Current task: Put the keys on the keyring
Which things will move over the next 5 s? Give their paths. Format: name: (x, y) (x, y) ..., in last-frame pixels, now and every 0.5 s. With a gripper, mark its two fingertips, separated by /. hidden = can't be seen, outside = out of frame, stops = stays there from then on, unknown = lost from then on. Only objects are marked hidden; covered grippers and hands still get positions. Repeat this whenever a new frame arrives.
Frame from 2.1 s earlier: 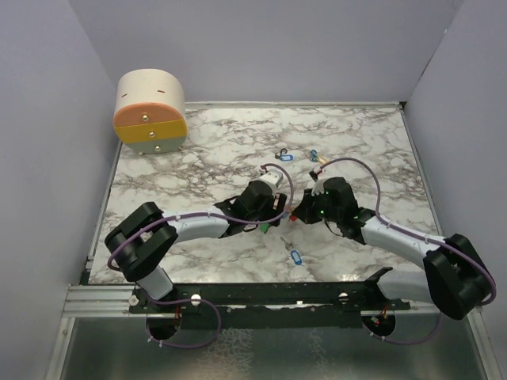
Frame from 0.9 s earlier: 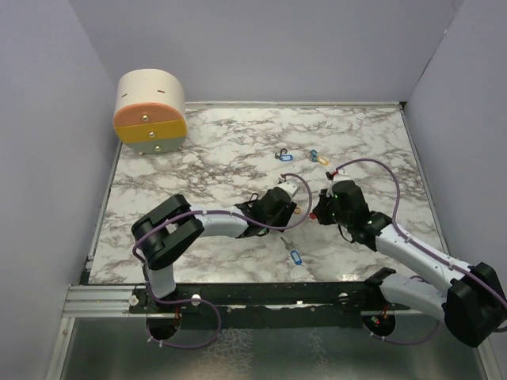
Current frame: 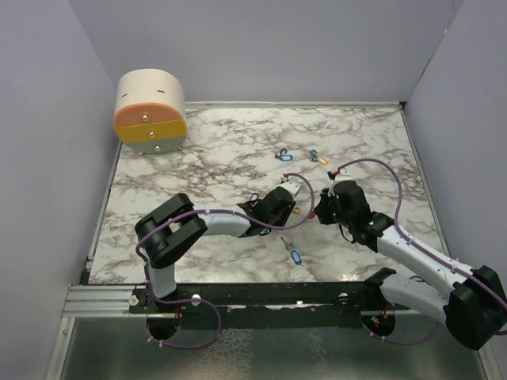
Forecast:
key with red tag: (312, 215) (312, 215) (312, 215) (311, 215) (306, 216) (302, 215) hidden hidden hidden hidden (295, 212)
robot's left gripper: (280, 214)/(286, 218) (279, 214)/(286, 218) (281, 216)/(283, 217) (282, 216)/(282, 216) (279, 212)/(279, 213) (288, 206)/(288, 206) (290, 205)/(290, 205) (292, 203)/(293, 204) stops
robot's right gripper: (315, 209)/(316, 209) (315, 209)/(316, 209) (315, 209)/(316, 209) (315, 209)/(316, 209) (308, 211)/(309, 211) (301, 208)/(302, 208) (299, 207)/(299, 206) stops

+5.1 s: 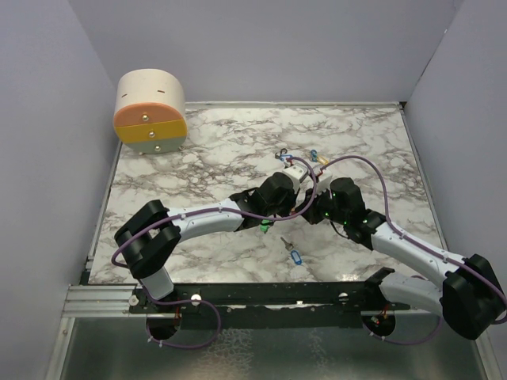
key with red tag: (295, 212) (295, 213) (295, 218) (294, 207) (292, 187) (307, 174) (322, 175) hidden hidden hidden hidden
blue carabiner clip: hidden hidden hidden hidden (286, 184) (305, 171) hidden hidden hidden hidden (332, 173)
robot's left gripper: (295, 203)/(295, 204) (296, 202)/(296, 202) (291, 196)/(300, 201) (262, 186)/(287, 194) (235, 185)/(262, 190) (234, 186)/(261, 191) (235, 188)/(262, 194) stops
robot's right gripper: (295, 209)/(296, 209) (295, 209)/(296, 209) (296, 210)/(296, 210) (297, 207)/(298, 206) (290, 172)/(291, 172) (314, 162)/(315, 162) (317, 168)/(332, 170) (307, 176)/(321, 175) (280, 199)/(291, 194) (273, 196)/(283, 191) (269, 195)/(279, 189)

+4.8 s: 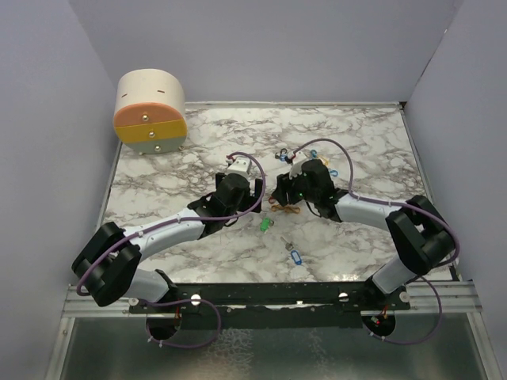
key with black tag: hidden hidden hidden hidden hidden hidden (288, 169) (295, 169) (304, 168) stops
robot's left gripper: (236, 192)/(260, 196) (236, 191)/(260, 195) (235, 189)/(259, 193) (233, 188)/(258, 192) (233, 188)/(258, 192) (233, 188)/(257, 192) (243, 193)/(265, 199) (261, 189)/(282, 198) stops
robot's right gripper: (272, 195)/(282, 189) (262, 192)/(271, 185) (258, 197)/(265, 191) (257, 194)/(260, 190) (257, 194)/(259, 192) (262, 193)/(263, 192) (284, 168)/(284, 168) (302, 164)/(303, 164) (306, 164)/(307, 163) stops

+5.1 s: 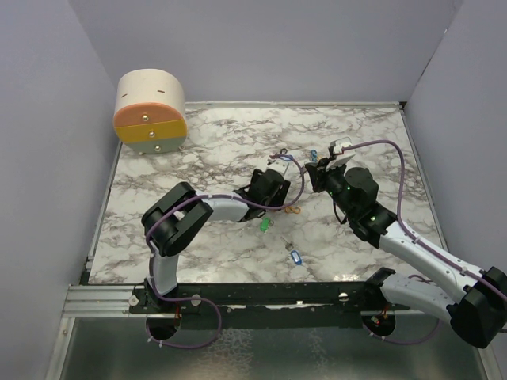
key with black tag: (306, 168) (306, 168) (306, 168) (304, 169) (300, 173) (288, 183) (281, 189) (280, 191) stops
robot's left gripper: (261, 189)/(279, 196) (263, 191)/(279, 198) (268, 194)/(277, 197) (272, 195)/(273, 195) (266, 199)/(267, 199) (267, 182)/(267, 182) (267, 185)/(267, 185) (272, 187)/(272, 188) (273, 186)/(273, 187) stops
robot's right gripper: (307, 164)/(308, 163) (307, 164)/(308, 163) (307, 164)/(308, 163) (307, 164)/(308, 163) (301, 170)/(302, 170) (287, 182)/(287, 181) (279, 187)/(279, 186) (276, 191)/(277, 190) stops

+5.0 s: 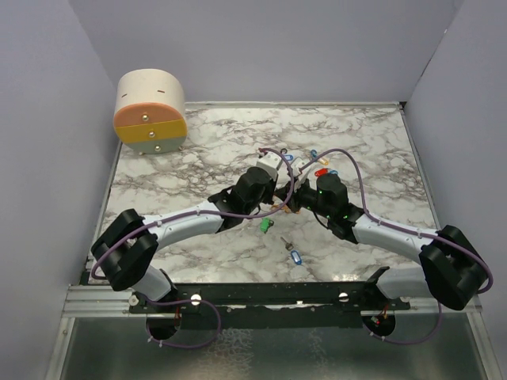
key with black tag: (278, 192) (281, 195) (282, 180) (286, 174) (291, 173) hidden (294, 171) stops
red carabiner clip: (275, 198) hidden (280, 180) (285, 175) hidden hidden (298, 168) stops
robot's left gripper: (274, 183)/(275, 183) (263, 177)/(280, 184) (245, 175)/(273, 183) (242, 180)/(269, 187) (241, 180)/(269, 187) (247, 187)/(272, 195) (258, 203)/(278, 214) (258, 203)/(278, 214) (263, 203)/(280, 215) (273, 202)/(285, 212) (271, 198)/(280, 205)
robot's right gripper: (274, 193)/(275, 192) (276, 194)/(277, 193) (281, 178)/(282, 178) (286, 170)/(287, 170) (285, 167)/(297, 164) (291, 173)/(305, 169) (297, 170)/(312, 166) (295, 179)/(308, 175) (295, 178)/(309, 174) (298, 174)/(311, 170) (298, 174)/(312, 171)

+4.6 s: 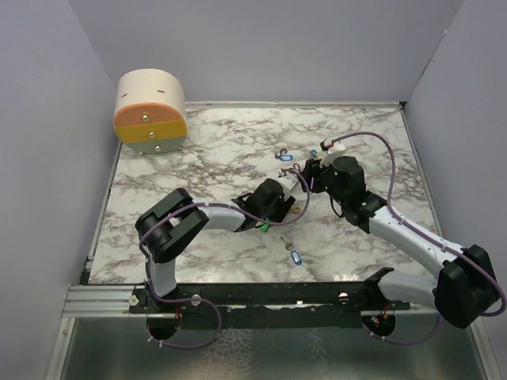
robot's left gripper: (274, 202)/(285, 211) (271, 199)/(279, 204) (270, 200)/(280, 207) (272, 203)/(276, 206) (270, 205)/(270, 205) (262, 193)/(262, 193) (260, 195)/(260, 196) stops
robot's right gripper: (298, 174)/(312, 171) (298, 174)/(312, 171) (298, 174)/(312, 171) (298, 174)/(312, 171) (298, 178)/(311, 175) (288, 216)/(298, 213) (290, 240)/(298, 237) (293, 245)/(300, 244) (291, 248)/(297, 247) (290, 249)/(293, 249) (291, 249)/(291, 248)

